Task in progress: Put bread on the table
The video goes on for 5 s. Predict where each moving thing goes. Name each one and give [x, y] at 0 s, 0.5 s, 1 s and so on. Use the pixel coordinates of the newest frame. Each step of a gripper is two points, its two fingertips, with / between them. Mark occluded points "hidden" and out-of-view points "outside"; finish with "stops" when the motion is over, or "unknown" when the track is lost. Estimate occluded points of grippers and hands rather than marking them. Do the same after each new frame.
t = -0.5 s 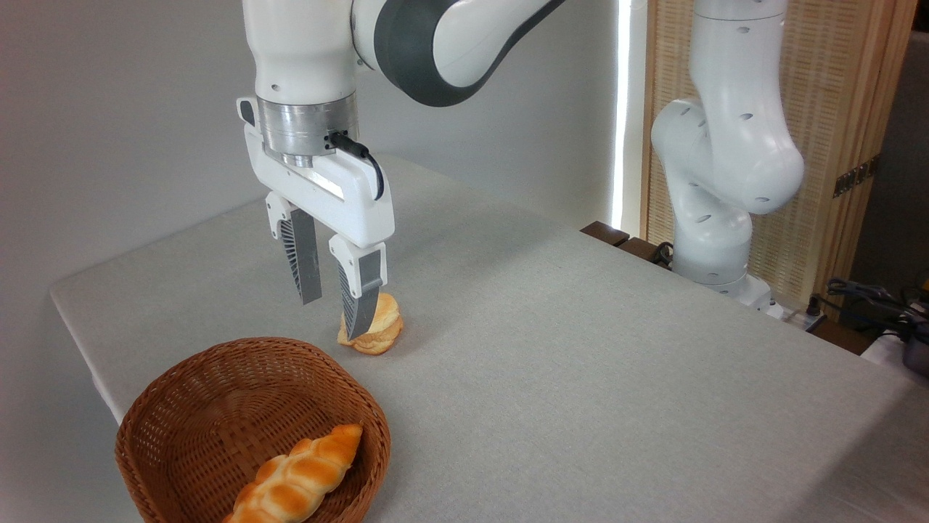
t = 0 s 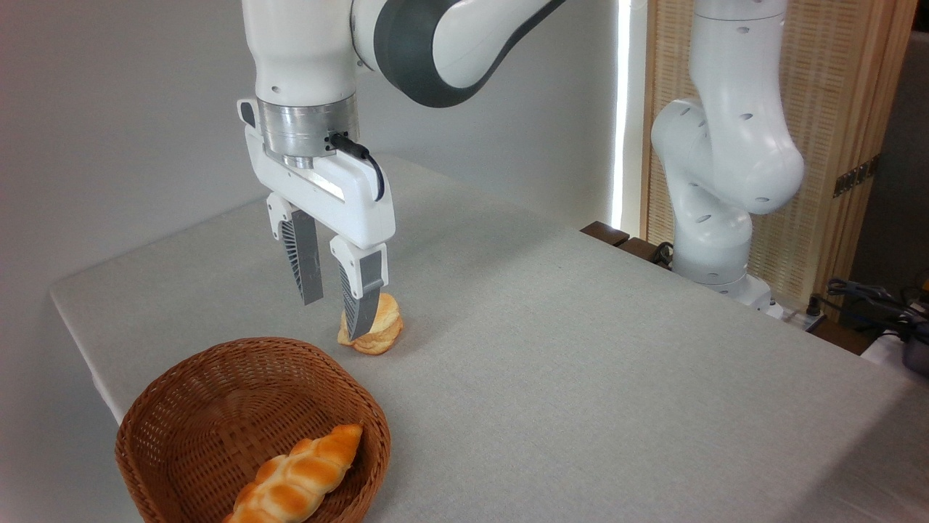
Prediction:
robot gripper: [312, 302]/[354, 338] [312, 302]/[355, 338] [312, 302]/[355, 338] [312, 302]/[356, 338] [312, 302]/[356, 338] [303, 308]/[349, 345] [292, 316]/[340, 354] [286, 339]/[335, 377] [287, 382]/[335, 423] [288, 426]/[335, 469] [289, 452]/[333, 494]

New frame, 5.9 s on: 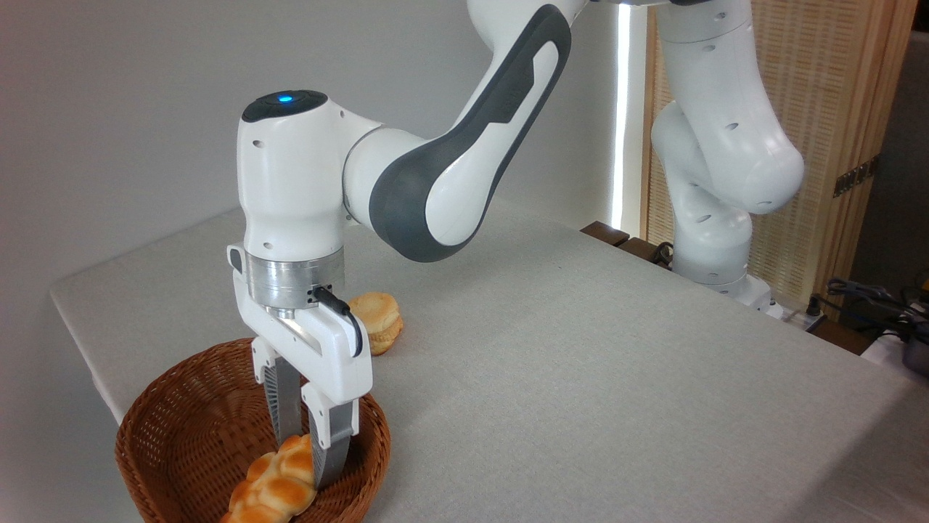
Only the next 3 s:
braided bread loaf: [276, 485] [246, 439] [278, 381] [393, 341] [408, 342] [411, 358] [413, 374]
robot gripper: [289, 452]/[324, 484] [265, 399]/[297, 429] [296, 336]/[325, 363] [398, 300]/[426, 323] [406, 306]/[436, 330] [373, 295]/[409, 325] [341, 285]/[382, 320]

